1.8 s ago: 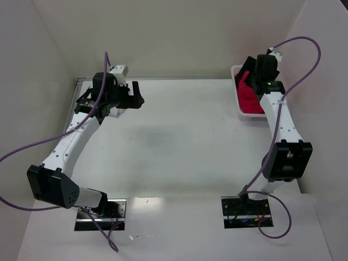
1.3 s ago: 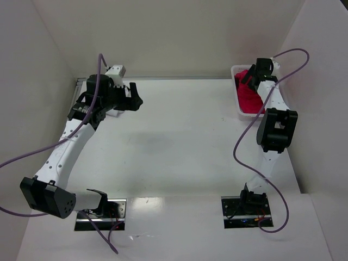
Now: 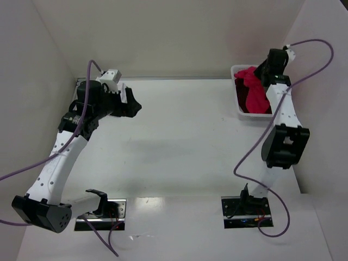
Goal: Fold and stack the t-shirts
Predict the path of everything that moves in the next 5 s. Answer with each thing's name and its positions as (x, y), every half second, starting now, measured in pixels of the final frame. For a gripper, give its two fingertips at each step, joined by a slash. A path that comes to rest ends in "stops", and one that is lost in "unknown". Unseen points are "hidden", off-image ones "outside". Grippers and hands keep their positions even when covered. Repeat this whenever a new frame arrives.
bright red t-shirt: (257, 89) (231, 98) (213, 113) (213, 119) (195, 121) (164, 127) (133, 132) (136, 129) (135, 131) (146, 125) (156, 119)
left gripper: (128, 88)/(141, 107) (149, 92)/(161, 107) (169, 102)/(177, 113) (180, 111)/(182, 115) (156, 97)/(157, 100) (139, 89)/(140, 92) (127, 84)/(128, 87) (115, 82)/(117, 85) (106, 85)/(108, 88) (101, 88)/(102, 90) (96, 90)/(97, 93)
right gripper: (254, 72)/(256, 74) (235, 76)/(236, 78) (218, 90)/(220, 92) (217, 96)/(218, 98) (215, 98)/(216, 99) (198, 110)/(204, 116) (175, 128)/(187, 137) (141, 147)/(149, 156) (123, 147)/(129, 157) (155, 128)/(158, 135) (186, 108)/(187, 113)

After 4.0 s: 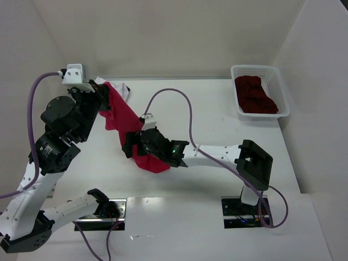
bright red t-shirt: (135, 131) (145, 125) (156, 119) (158, 122) (156, 132) (175, 128) (183, 116) (167, 115) (167, 138) (171, 153) (170, 152)
left gripper: (107, 85)/(108, 88) (101, 88)/(103, 90) (96, 90)/(97, 93) (93, 97)/(94, 100) (109, 104)/(109, 107) (138, 102)/(138, 105) (136, 93)/(136, 96) (105, 91)/(106, 94) (116, 99)/(117, 100) (129, 106)/(142, 110) (129, 103)/(139, 119)
right gripper: (122, 148)/(128, 158) (154, 129)/(157, 136) (185, 109)/(186, 114) (201, 104)/(201, 108) (201, 112)/(200, 115) (214, 106)/(213, 110) (216, 101)/(215, 104) (214, 96)/(214, 99) (205, 105)/(212, 109) (192, 115)/(204, 120) (176, 128)/(188, 131)

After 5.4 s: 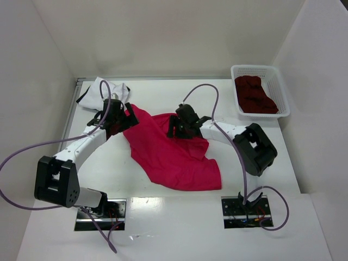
bright red t-shirt: (170, 152) (170, 150) (171, 149) (171, 149) (171, 149) (171, 149) (171, 149) (171, 149) (171, 149) (171, 148) (166, 134)
left gripper: (128, 103)/(138, 123) (129, 107)/(140, 126) (131, 111)/(141, 130) (132, 113)/(142, 132) (132, 113)/(142, 132) (132, 113)/(142, 131) (125, 108)/(136, 127) (118, 103)/(130, 121) (119, 103)/(130, 119) (123, 109)/(130, 119) (119, 102)/(121, 105)
right gripper: (168, 136)/(179, 137) (177, 124)/(184, 126) (185, 112)/(188, 114) (189, 112)/(191, 114) (188, 123)/(191, 124) (186, 128)/(196, 130) (186, 130)/(197, 133) (190, 128)/(193, 130) (191, 122)/(193, 123) (191, 117)/(193, 119) (201, 98)/(202, 100)

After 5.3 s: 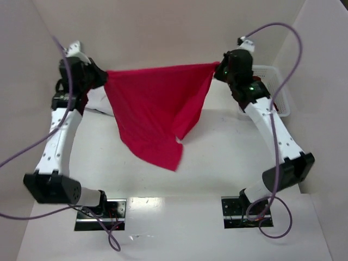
bright red t-shirt: (158, 107) (165, 106) (150, 155) (156, 150) (158, 144) (160, 140) (161, 139) (162, 139) (162, 142) stops
left gripper: (106, 73)/(107, 77) (68, 96)/(69, 99) (83, 94)/(84, 97) (113, 105)/(113, 107) (121, 97)/(122, 99) (124, 94)/(125, 96) (125, 94)/(126, 96) (127, 92)/(128, 96) (126, 81)/(133, 99) (128, 87)/(133, 99) (129, 95)/(131, 98)
right gripper: (217, 66)/(217, 69) (260, 93)/(260, 95) (236, 104)/(236, 106) (221, 112)/(221, 115) (214, 104)/(215, 106) (216, 101)/(217, 103) (217, 100)/(218, 102) (217, 99)/(218, 102) (217, 104)/(218, 106) stops

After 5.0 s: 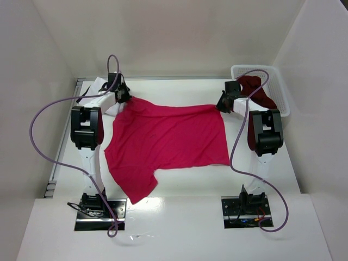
bright red t-shirt: (162, 142) (162, 137) (163, 131) (163, 137) (163, 144) stops
left gripper: (129, 96)/(130, 98) (126, 88)/(127, 90) (122, 80)/(123, 83) (120, 94)/(120, 97) (120, 113)/(121, 116) (121, 117)/(126, 127) (121, 106)/(131, 126) (128, 105)/(135, 124) (130, 108)/(134, 122) (130, 117)/(131, 121) (127, 111)/(128, 114)
right gripper: (216, 106)/(217, 108) (217, 100)/(218, 102) (218, 95)/(219, 97) (219, 102)/(219, 104) (219, 112)/(220, 114) (218, 117)/(223, 121) (215, 115)/(226, 123) (213, 114)/(225, 121) (213, 112)/(222, 118) (214, 113)/(219, 116) (216, 107)/(218, 109)

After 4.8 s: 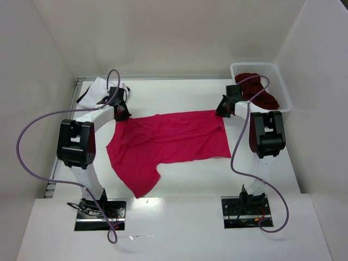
left gripper: (129, 114)/(130, 116) (124, 107)/(125, 109) (121, 103)/(121, 107) (122, 106)/(123, 112) (124, 109)/(125, 117) (125, 108)/(127, 120) (125, 112)/(130, 126) (126, 115)/(131, 128) (127, 129)/(129, 132) stops
right gripper: (216, 112)/(217, 114) (216, 97)/(218, 100) (215, 110)/(219, 114) (214, 108)/(219, 112) (212, 106)/(220, 110) (211, 114)/(219, 118) (211, 121)/(219, 126) (211, 121)/(219, 126) (210, 121)/(219, 126) (212, 123)/(220, 128) (213, 126)/(219, 130)

